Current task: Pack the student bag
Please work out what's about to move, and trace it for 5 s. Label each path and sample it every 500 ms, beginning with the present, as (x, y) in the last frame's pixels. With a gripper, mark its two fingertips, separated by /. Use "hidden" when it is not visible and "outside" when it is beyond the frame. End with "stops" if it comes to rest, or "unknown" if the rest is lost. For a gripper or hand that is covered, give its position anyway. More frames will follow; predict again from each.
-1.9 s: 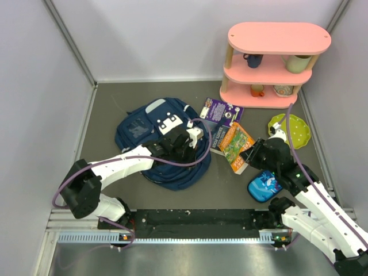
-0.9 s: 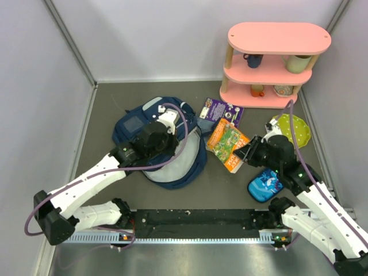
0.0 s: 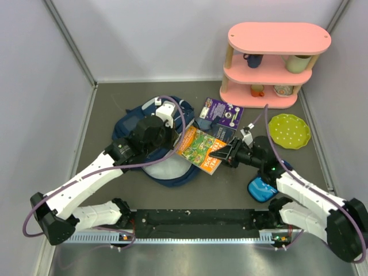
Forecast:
navy blue backpack: (159, 141) (161, 141) (163, 141) (162, 141) (159, 141) (158, 143) (157, 145) (155, 144) (151, 144) (146, 145) (144, 145)
orange and green book: (201, 150) (189, 144) (175, 137) hidden hidden hidden (155, 136) hidden hidden hidden hidden
robot's left gripper: (177, 135)/(177, 135) (181, 135)/(181, 135) (182, 130)/(182, 130) (177, 129)/(177, 129) (171, 128)/(171, 128) (170, 129)/(170, 129) (168, 129)/(168, 129) (168, 130)/(168, 130) (164, 134)/(164, 134) (153, 146)/(153, 146) (143, 144)/(162, 146)
robot's right gripper: (210, 154)/(211, 156) (197, 146)/(198, 148) (179, 139)/(180, 141) (167, 137)/(168, 139) (158, 132)/(160, 134) (157, 137)/(161, 141) (161, 142)/(169, 148) (162, 143)/(163, 144) (164, 147)/(173, 153) (183, 144)/(194, 148) (218, 137)/(230, 145)

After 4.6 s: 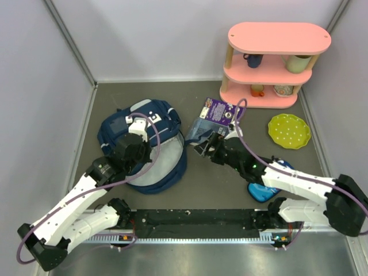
blue Nineteen Eighty-Four book: (212, 137) (212, 137) (212, 137) (212, 137) (212, 138) (214, 139) (216, 141) (218, 143) (219, 143) (222, 145) (222, 154)
robot's left gripper: (149, 148)/(149, 148) (150, 133)/(169, 136) (191, 120)/(207, 124) (191, 117)/(206, 117) (191, 125)/(206, 124) (194, 132)/(205, 131) (199, 135)/(202, 135) (201, 133)/(201, 133) (199, 135)/(206, 135) (197, 127)/(212, 128) (205, 126)/(216, 128)
robot's right gripper: (195, 147)/(207, 152) (221, 137)/(234, 145) (227, 138)/(239, 148) (225, 139)/(236, 149) (222, 139)/(233, 148) (226, 142)/(235, 150) (236, 150)/(239, 153) (237, 151)/(239, 153) (239, 150)/(240, 151) (242, 144)/(243, 145) (241, 144)/(241, 144)

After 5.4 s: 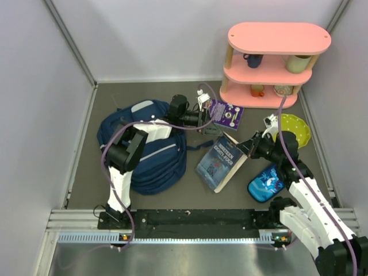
blue Nineteen Eighty-Four book: (221, 162) (220, 163) (217, 170) (206, 139) (194, 132) (195, 126) (195, 128) (193, 129) (192, 130) (196, 132) (210, 138)
robot's left gripper: (219, 131)/(222, 133) (225, 144)/(225, 145) (222, 149)/(222, 149) (201, 116)/(203, 116) (182, 116)/(184, 115) (181, 111)/(182, 110) (180, 113)/(181, 112) (180, 115)/(181, 114) (177, 116)/(177, 115) (171, 126)/(178, 119) (157, 142)/(174, 144)
robot's right gripper: (237, 145)/(237, 145) (235, 144)/(235, 144) (236, 140)/(249, 142) (234, 141)/(246, 144) (215, 151)/(221, 155) (205, 149)/(208, 157) (204, 139)/(204, 148) (202, 137)/(202, 146) (202, 137)/(202, 141) (204, 137)/(203, 138) (226, 140)/(228, 141)

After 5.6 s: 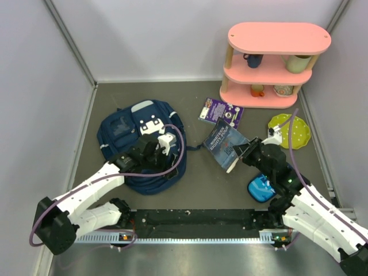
navy blue backpack: (144, 145) (145, 145) (150, 145) (154, 146) (153, 149) (154, 148) (157, 149) stops
blue Nineteen Eighty-Four book: (227, 144) (228, 146) (232, 144) (225, 143) (201, 153) (191, 154) (180, 147) hidden hidden hidden hidden
robot's left gripper: (166, 167)/(177, 173) (169, 173)/(171, 174) (186, 158)/(186, 158) (172, 137)/(172, 137) (165, 131)/(165, 131) (169, 128)/(169, 128) (173, 129)/(173, 129) (175, 129)/(175, 129) (177, 132)/(177, 132) stops
robot's right gripper: (234, 146)/(236, 147) (234, 148)/(235, 148) (242, 145)/(243, 146) (235, 143)/(237, 144) (213, 151)/(214, 152) (204, 153)/(205, 154) (192, 145)/(193, 147) (174, 142)/(176, 144) (166, 140)/(168, 143) (169, 148)/(174, 154) (171, 153)/(171, 153)

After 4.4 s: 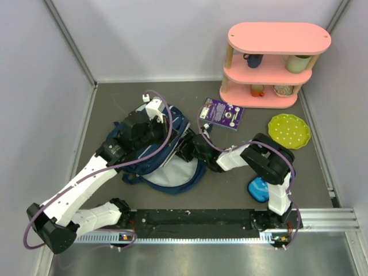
robot's left gripper: (178, 133)/(178, 133) (179, 133)/(179, 133) (180, 133)/(180, 133) (179, 133)/(179, 133) (176, 134)/(176, 134) (177, 144)/(177, 144) (179, 161)/(181, 162) (177, 141)/(194, 147) (196, 107)/(212, 109) (200, 105)/(213, 103) (201, 110)/(213, 107)
robot's right gripper: (169, 146)/(174, 152) (171, 153)/(172, 153) (166, 146)/(166, 146) (163, 145)/(167, 149) (172, 143)/(181, 149) (204, 148)/(216, 154) (225, 143)/(237, 152) (239, 137)/(250, 149) (234, 124)/(246, 135) (232, 115)/(243, 126) (231, 117)/(241, 126)

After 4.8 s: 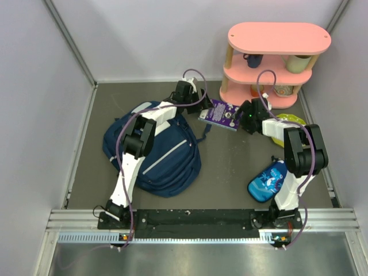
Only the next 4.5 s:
purple book: (221, 114) (222, 121) (224, 132) (226, 135) (227, 134) (227, 133) (225, 133) (225, 132) (226, 130) (220, 128)
robot's left gripper: (201, 110)/(213, 106) (203, 113)/(208, 111) (205, 125)/(207, 125) (206, 129)/(214, 129) (209, 127)/(217, 126) (209, 124)/(211, 124) (209, 123)/(211, 123) (208, 124)/(214, 123) (202, 120)/(215, 120) (187, 122)/(202, 124)
robot's right gripper: (232, 117)/(242, 127) (236, 123)/(238, 126) (235, 142)/(239, 146) (236, 137)/(246, 145) (238, 135)/(247, 142) (241, 140)/(243, 141) (239, 142)/(241, 143) (240, 141)/(241, 141) (243, 133)/(244, 133) (240, 134)/(240, 134)

